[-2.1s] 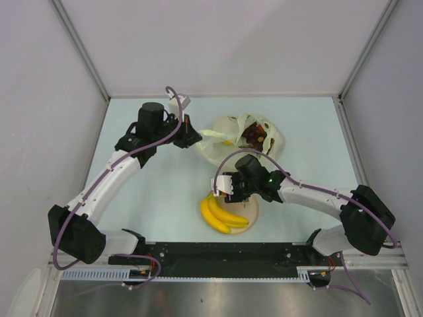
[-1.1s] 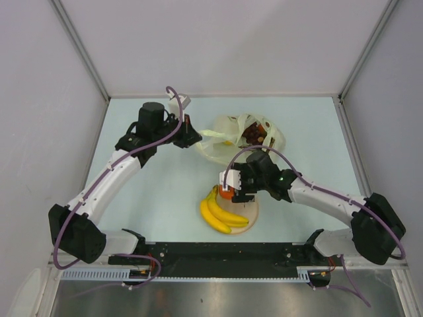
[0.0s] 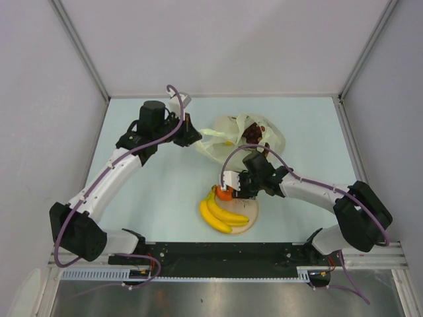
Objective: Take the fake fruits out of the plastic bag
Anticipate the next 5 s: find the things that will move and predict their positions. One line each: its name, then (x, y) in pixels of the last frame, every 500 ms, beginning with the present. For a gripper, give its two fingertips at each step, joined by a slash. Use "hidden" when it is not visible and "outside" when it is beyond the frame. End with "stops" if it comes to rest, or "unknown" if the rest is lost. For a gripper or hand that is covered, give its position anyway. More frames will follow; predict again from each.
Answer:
yellow bell pepper: (229, 136) (228, 136) (228, 136) (228, 135) (229, 134) (229, 133) (230, 135) (231, 143) (235, 158) (244, 190) (248, 201)
robot's left gripper: (201, 136)/(201, 136) (201, 135)/(201, 135) (203, 125)/(203, 125) (204, 133)/(204, 133) (204, 134)/(204, 134) (204, 134)/(204, 134) (204, 136)/(204, 136) stops
robot's right gripper: (239, 195)/(239, 184) (236, 156)/(240, 145) (229, 144)/(240, 137) (222, 129)/(240, 124) (223, 132)/(240, 126) (224, 135)/(240, 129) (226, 135)/(236, 130) (227, 141)/(237, 134) (236, 171)/(242, 158) (252, 199)/(255, 185) (256, 209)/(258, 195)

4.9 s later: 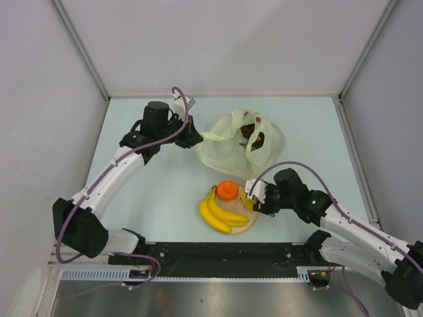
pale green plastic bag: (241, 143) (241, 144) (241, 144) (241, 145) (241, 145) (241, 145) (241, 139) (252, 142) (260, 137) (252, 146) (247, 145)
yellow bell pepper: (250, 199) (243, 205) (239, 207) stops
green and orange mango: (258, 125) (258, 125) (258, 125) (258, 125) (258, 125) (259, 125) (265, 126) (268, 129) (266, 130) (264, 131) hidden
tan longan bunch on twigs: (253, 142) (253, 142) (253, 142) (253, 142) (253, 142) hidden (259, 147) (262, 149) (262, 151) (257, 167) (246, 163)
robot's left gripper: (203, 139)/(203, 139) (203, 139)/(203, 139) (204, 140)/(204, 140) (204, 141)/(204, 141) (205, 141)/(205, 141) (205, 139)/(205, 139) (204, 136)/(204, 136) (215, 144)/(215, 144) (221, 136)/(221, 136) (219, 140)/(219, 140) (218, 139)/(218, 139)
robot's right gripper: (256, 207)/(258, 194) (251, 213)/(250, 200) (247, 213)/(244, 200) (248, 218)/(241, 195) (255, 203)/(253, 177) (230, 159)/(233, 152) (269, 135)/(271, 134) (274, 135)/(278, 133) (266, 140)/(268, 139) (238, 166)/(243, 159) (249, 139)/(256, 133)

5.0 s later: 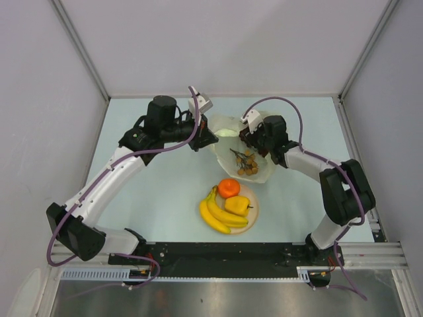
pale green plastic bag: (247, 145) (252, 141) (252, 141) (251, 141) (250, 142) (249, 145) (249, 149) (250, 154) (251, 158) stops
green and orange mango: hidden hidden hidden hidden hidden (254, 142) (257, 148) (263, 159) (262, 170) stops
tan longan bunch on twigs: (246, 163) (247, 159) (248, 154) (248, 151) (247, 154) (243, 160) (240, 163) stops
dark red grape bunch: (254, 141) (254, 140) (253, 139) (252, 139) (251, 140) (249, 142) (247, 144) (247, 148) (246, 151) stops
robot's right gripper: (249, 139)/(256, 133) (264, 131)/(272, 123) (261, 135)/(273, 120) (262, 135)/(272, 120) (261, 129)/(271, 119) (250, 139)/(259, 130) (240, 139)/(248, 139) (242, 147)/(253, 141) (252, 172)/(266, 160) (244, 175)/(252, 160) (253, 171)/(269, 163)

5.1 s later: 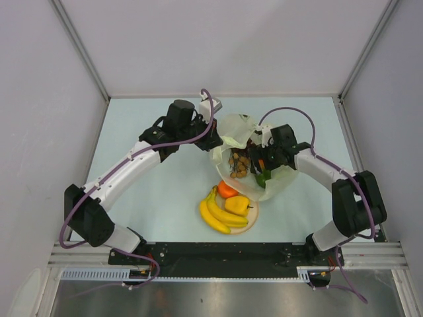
pale green plastic bag: (252, 158) (252, 158) (251, 158) (252, 154) (259, 131) (257, 132) (254, 141) (254, 141) (253, 142) (250, 143) (249, 145)
green and orange mango: (262, 172) (262, 173) (261, 173) (257, 182) (260, 207) (264, 217) (263, 218) (264, 216) (260, 202) (258, 197) (262, 207)
tan longan bunch on twigs: (239, 164) (239, 164) (240, 165) (240, 165) hidden (247, 158) stops
dark red grape bunch: (247, 151) (247, 151) (247, 150) (249, 149) hidden (247, 140) stops
robot's left gripper: (223, 142)/(223, 142) (223, 142)/(223, 142) (223, 142)/(223, 142) (228, 138)/(228, 138) (241, 78)/(241, 78) (217, 100)/(217, 100) (215, 110)/(215, 110) (212, 112)/(212, 112) (212, 114)/(212, 114) (217, 112)/(217, 112) (219, 110)/(219, 110)
robot's right gripper: (252, 171)/(268, 163) (255, 172)/(269, 167) (254, 172)/(264, 164) (250, 185)/(253, 169) (257, 213)/(253, 196) (269, 229)/(260, 217) (265, 224)/(256, 215) (264, 225)/(256, 214) (260, 205)/(258, 189) (251, 192)/(259, 184) (255, 198)/(267, 198)

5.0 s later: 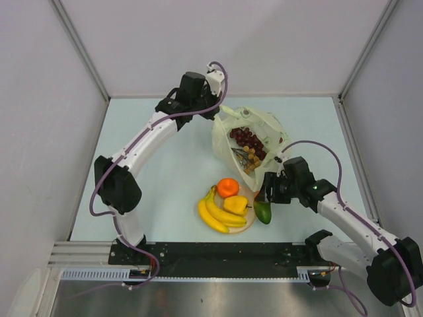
yellow bell pepper: (236, 205) (233, 205) (230, 205) (225, 205) stops
green and orange mango: (262, 207) (256, 205) (252, 205) (247, 207) stops
tan longan bunch on twigs: (248, 158) (245, 158) (246, 158) (246, 158) (244, 159) (245, 161) (245, 161) (246, 161) (249, 158) (253, 154) (251, 170)
robot's left gripper: (219, 110)/(219, 110) (218, 111)/(218, 111) (218, 112)/(218, 112) (218, 113)/(218, 113) (218, 115)/(218, 115) (219, 115)/(219, 115) (219, 118)/(219, 118) (219, 117)/(219, 117) (219, 117)/(219, 117) (218, 118)/(218, 118) (220, 121)/(220, 121)
robot's right gripper: (256, 199)/(268, 199) (250, 196)/(262, 197) (247, 197)/(258, 197) (238, 195)/(254, 196) (246, 178)/(260, 164) (240, 145)/(249, 139) (238, 152)/(244, 146) (239, 151)/(245, 145) (244, 148)/(245, 148) (253, 136)/(253, 135) (249, 161)/(249, 160)

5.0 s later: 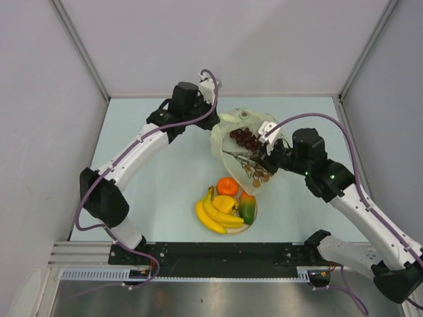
pale green plastic bag: (249, 148) (249, 149) (250, 147) (252, 145) (252, 144) (251, 144) (249, 147) (251, 146) (248, 144) (244, 138) (243, 136)
tan longan bunch on twigs: (252, 168) (238, 189) (226, 200) (227, 201) (227, 201) (227, 198) (229, 195) stops
robot's right gripper: (251, 155)/(252, 154) (232, 176)/(233, 175) (218, 190)/(218, 189) (220, 193)/(220, 192) (219, 193)/(219, 192) (216, 197)/(219, 177) (235, 155)/(244, 143) (238, 148)/(243, 143) (236, 128)/(245, 124) (233, 121)/(241, 118) (232, 123)/(238, 121)

